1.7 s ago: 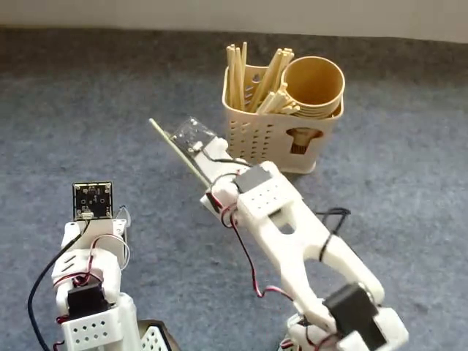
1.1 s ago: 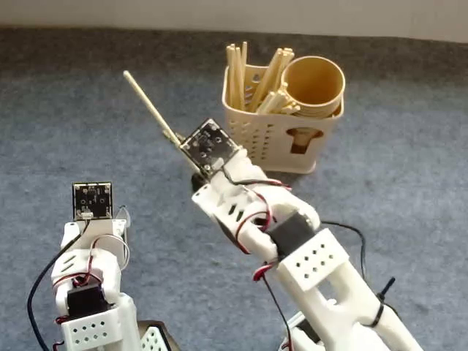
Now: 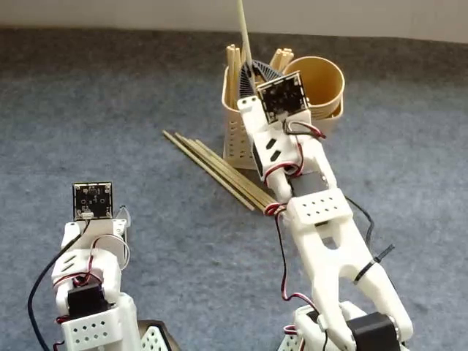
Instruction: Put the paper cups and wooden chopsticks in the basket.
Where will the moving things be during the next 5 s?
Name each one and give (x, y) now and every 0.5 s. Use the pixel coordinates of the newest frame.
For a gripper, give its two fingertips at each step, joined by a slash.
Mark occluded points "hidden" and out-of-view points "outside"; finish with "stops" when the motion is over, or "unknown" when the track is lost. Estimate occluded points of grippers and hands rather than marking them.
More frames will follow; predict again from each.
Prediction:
wooden chopstick: (249, 59) (252, 87) (254, 116) stops
wooden chopstick: (221, 173) (221, 173) (221, 173) (221, 173) (221, 173) (221, 173) (221, 173) (221, 173) (220, 175) (217, 183) (215, 174)
right gripper: (246, 62)/(253, 61) (247, 65)/(262, 59) (242, 85)/(265, 73) (228, 131)/(250, 113) (219, 167)/(239, 151) (213, 195)/(230, 181) (214, 190)/(229, 178) (215, 188)/(230, 177) (217, 189)/(229, 181) (218, 194)/(226, 189) (218, 188)/(225, 183)

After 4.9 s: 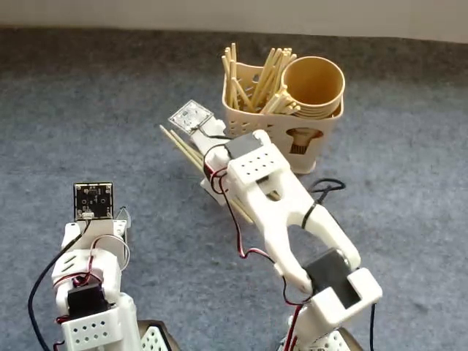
wooden chopstick: (206, 174) (203, 151) (195, 118) (210, 75) (251, 43) (257, 39) (255, 44) (255, 47) (254, 61) (256, 69) (256, 69)
wooden chopstick: (215, 178) (212, 157) (202, 128) (215, 85) (254, 51) (261, 48) (259, 53) (257, 62) (248, 105) (244, 123) (244, 124)
right gripper: (218, 191)/(225, 186) (213, 173)/(222, 168) (197, 143)/(210, 138) (205, 100)/(219, 97) (243, 63)/(257, 63) (251, 58)/(264, 57) (249, 64)/(262, 62) (250, 64)/(264, 60) (248, 70)/(269, 62) (244, 93)/(266, 84) (212, 142)/(231, 129)

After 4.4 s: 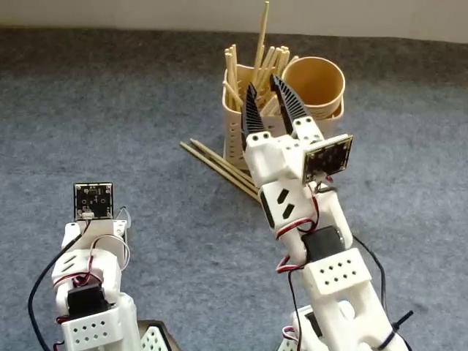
wooden chopstick: (231, 179) (231, 179) (231, 179) (231, 179) (231, 179) (231, 179) (231, 179) (231, 179) (231, 179) (228, 189) (224, 201)
right gripper: (250, 83)/(273, 75) (218, 132)/(238, 120) (191, 177)/(208, 162) (185, 200)/(198, 188) (194, 210)/(206, 199) (214, 211)/(225, 200) (231, 208)/(242, 198) (239, 201)/(251, 191) (241, 196)/(252, 186) (239, 205)/(250, 195) (237, 216)/(248, 205)

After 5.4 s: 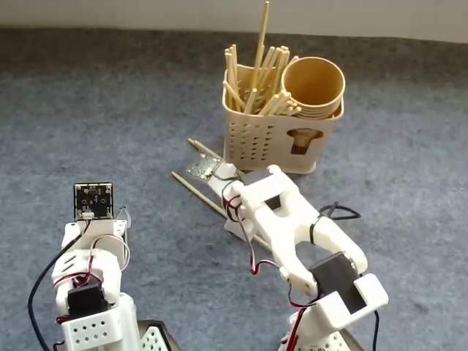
wooden chopstick: (222, 211) (222, 216) (222, 216) (222, 222) (221, 220) (219, 204) (220, 198) (207, 154) (238, 108) (263, 53) (259, 66)
right gripper: (235, 225)/(246, 214) (222, 230)/(235, 218) (214, 220)/(226, 209) (218, 223)/(224, 218) (219, 223)/(224, 218) (216, 205)/(222, 201) (214, 195)/(222, 192) (200, 151)/(209, 146) (231, 100)/(244, 100) (259, 45)/(268, 45) (253, 59)/(268, 58)

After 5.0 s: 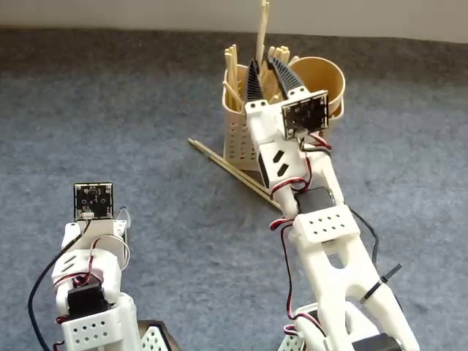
wooden chopstick: (256, 69) (253, 98) (252, 113) stops
wooden chopstick: (259, 66) (244, 112) stops
wooden chopstick: (237, 175) (237, 175) (237, 175) (237, 175) (237, 175) (237, 175) (237, 175) (233, 181) (223, 196) (215, 210) (214, 219)
right gripper: (253, 59)/(268, 58) (254, 82)/(281, 73) (246, 127)/(275, 114) (232, 191)/(255, 175) (233, 215)/(251, 197) (245, 200)/(260, 184) (245, 195)/(260, 181) (243, 200)/(257, 186) (238, 213)/(251, 199) (234, 225)/(247, 211) (235, 236)/(247, 222)

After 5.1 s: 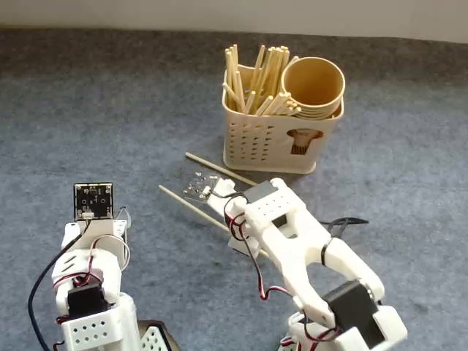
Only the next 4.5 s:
wooden chopstick: (214, 221) (207, 224) (201, 228) (204, 227) (211, 224) (216, 217) (218, 202) (218, 183) (219, 165) (254, 108)
right gripper: (235, 238)/(247, 224) (223, 237)/(233, 227) (210, 237)/(219, 229) (209, 234)/(215, 228) (214, 230)/(219, 224) (216, 221)/(221, 216) (215, 205)/(222, 201) (214, 185)/(222, 182) (214, 165)/(223, 162) (248, 106)/(259, 107)

